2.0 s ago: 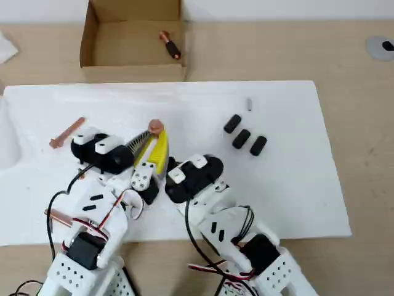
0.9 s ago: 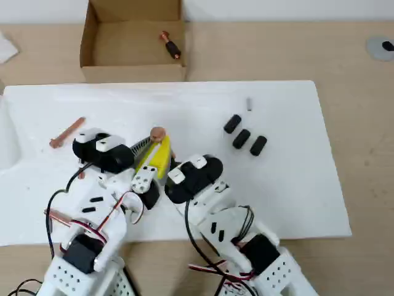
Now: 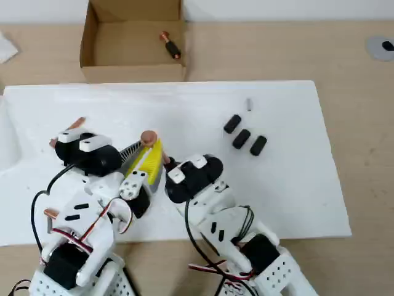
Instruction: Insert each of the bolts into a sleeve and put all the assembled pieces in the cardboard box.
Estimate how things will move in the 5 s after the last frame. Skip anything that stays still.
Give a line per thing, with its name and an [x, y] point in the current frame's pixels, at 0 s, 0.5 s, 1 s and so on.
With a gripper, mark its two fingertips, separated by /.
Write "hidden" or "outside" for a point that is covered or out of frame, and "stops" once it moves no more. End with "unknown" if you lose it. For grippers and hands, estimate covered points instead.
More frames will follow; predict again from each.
copper bolt: [157, 149] [158, 150] [159, 154] [160, 152] [161, 151] [160, 150] [159, 150] [162, 154] [168, 161] [174, 169] [193, 150]
black sleeve: [172, 166] [172, 166] [172, 166] [173, 166] [173, 166] [173, 166] [172, 166] [172, 166] hidden hidden [194, 147]
left gripper: [143, 141]/[159, 139] [143, 141]/[159, 140] [146, 145]/[161, 144] [147, 144]/[162, 143] [148, 143]/[163, 141] [147, 142]/[162, 140] [145, 141]/[160, 139] [147, 144]/[162, 143] [149, 149]/[166, 149] [150, 155]/[170, 155] [133, 161]/[153, 162]
right gripper: [167, 170]/[178, 163] [167, 170]/[178, 163] [167, 170]/[178, 163] [167, 170]/[178, 163] [167, 170]/[178, 163] [167, 170]/[178, 163] [167, 171]/[178, 163] [167, 170]/[178, 163] [167, 170]/[178, 163] [167, 170]/[178, 163] [185, 148]/[198, 142]

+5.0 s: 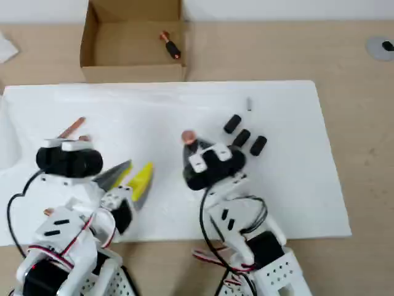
copper bolt: [195, 148] [202, 110] hidden hidden hidden [147, 54] [147, 53] [160, 51] [164, 51] [165, 50] [167, 50]
black sleeve: [194, 147] [203, 110] hidden hidden hidden [150, 60] [150, 60] [162, 57] [165, 56] stops
left gripper: [131, 161]/[152, 163] [113, 162]/[134, 160] [112, 160]/[133, 159] [114, 158]/[134, 159] [111, 156]/[133, 157] [91, 146]/[113, 145] [78, 128]/[105, 125] [68, 159]/[90, 136] [68, 162]/[90, 142] [70, 160]/[93, 146] [73, 158]/[95, 148]
right gripper: [186, 146]/[200, 140] [194, 110]/[208, 103] [178, 73]/[192, 67] [159, 39]/[174, 34] [154, 46]/[172, 39] [159, 41]/[180, 32] [210, 47]/[231, 43] [262, 60]/[281, 59] [272, 63]/[291, 64] [276, 65]/[294, 67] [278, 67]/[297, 68]

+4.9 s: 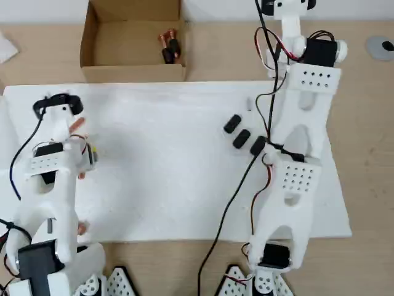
copper bolt: [83, 157] [83, 157] [84, 157] [79, 145] [92, 124] [97, 126] [98, 134] [99, 143] [99, 144] [99, 144] [91, 125]
left gripper: [71, 158]/[95, 149] [76, 157]/[96, 147] [79, 156]/[95, 149] [75, 144]/[86, 140] [88, 126]/[100, 124] [92, 129]/[104, 128] [93, 137]/[105, 136] [94, 146]/[105, 144] [94, 147]/[105, 146] [94, 147]/[105, 146] [86, 129]/[98, 127]
right gripper: [278, 67]/[297, 68] [278, 67]/[297, 68] [278, 67]/[297, 68] [279, 66]/[298, 67] [254, 107]/[273, 104] [245, 122]/[262, 121] [241, 128]/[256, 130] [237, 134]/[250, 140] [232, 128]/[245, 133] [227, 120]/[240, 122] [210, 103]/[223, 100]

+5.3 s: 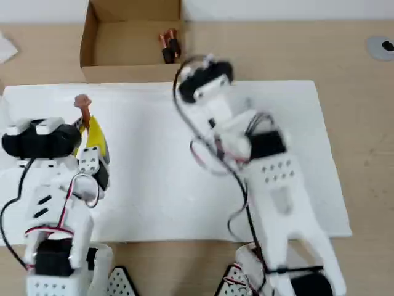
copper bolt: [86, 113] [106, 107] [123, 112] [140, 121] [143, 122] [141, 120] [141, 118] [140, 115] [139, 114] [137, 116] [137, 117]
black sleeve: hidden [190, 112] [171, 133] [169, 136] [166, 138] [162, 141] [162, 139] [161, 141] hidden hidden hidden
left gripper: [81, 118]/[93, 117] [103, 112]/[114, 110] [120, 117]/[130, 116] [136, 126]/[147, 126] [139, 127]/[150, 126] [138, 125]/[148, 123] [138, 123]/[148, 122] [137, 119]/[147, 118] [135, 119]/[145, 117] stops
right gripper: [199, 92]/[212, 87] [185, 116]/[197, 109] [166, 137]/[177, 129] [164, 140]/[175, 132] [161, 142]/[172, 134] [157, 146]/[168, 138] [157, 144]/[168, 136] [155, 146]/[166, 138] [154, 149]/[165, 141] [151, 150]/[163, 142] [147, 153]/[159, 145]

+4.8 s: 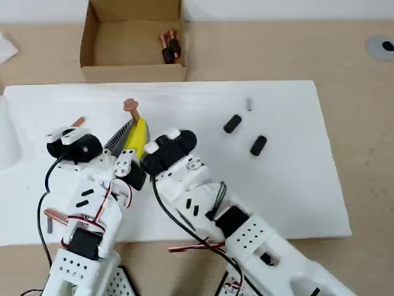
copper bolt: [137, 117] [137, 118] [135, 120] [137, 128] [146, 137] [153, 151] hidden hidden hidden hidden hidden
left gripper: [133, 120]/[143, 118] [133, 121]/[143, 120] [132, 123]/[142, 122] [133, 131]/[143, 130] [137, 138]/[149, 138] [126, 143]/[147, 145] [96, 147]/[125, 141] [80, 152]/[108, 148] [81, 160]/[108, 155] [83, 166]/[110, 161] [58, 145]/[82, 133]
right gripper: [148, 152]/[159, 144] [147, 153]/[158, 145] [146, 154]/[157, 146] [147, 154]/[158, 146] [150, 152]/[161, 144] [154, 142]/[165, 134] [175, 91]/[188, 85] [167, 52]/[180, 46] [161, 55]/[174, 49] [162, 63]/[180, 54] [196, 62]/[215, 54]

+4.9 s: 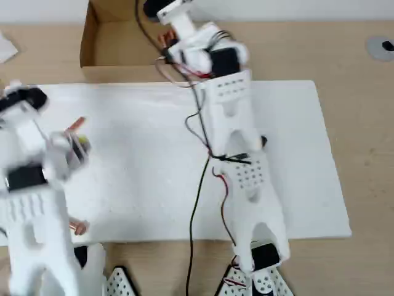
copper bolt: [67, 133] [67, 133] [67, 133] [67, 133] [65, 130] [64, 129] [65, 132] [64, 135] [64, 139] [65, 141] [67, 143]
left gripper: [57, 146]/[84, 136] [65, 143]/[72, 120] [45, 137]/[52, 119] [52, 142]/[58, 122] [58, 140]/[60, 124] [60, 137]/[59, 125] [60, 138]/[59, 127] [58, 138]/[60, 128] [56, 138]/[61, 130] [54, 139]/[60, 130] [52, 140]/[58, 130]
right gripper: [183, 58]/[203, 49] [244, 78]/[263, 73] [229, 125]/[245, 115] [219, 157]/[231, 142] [218, 163]/[229, 147] [218, 163]/[228, 147] [218, 162]/[228, 146] [218, 161]/[228, 145] [217, 161]/[228, 144] [218, 162]/[228, 146] [218, 165]/[229, 149]

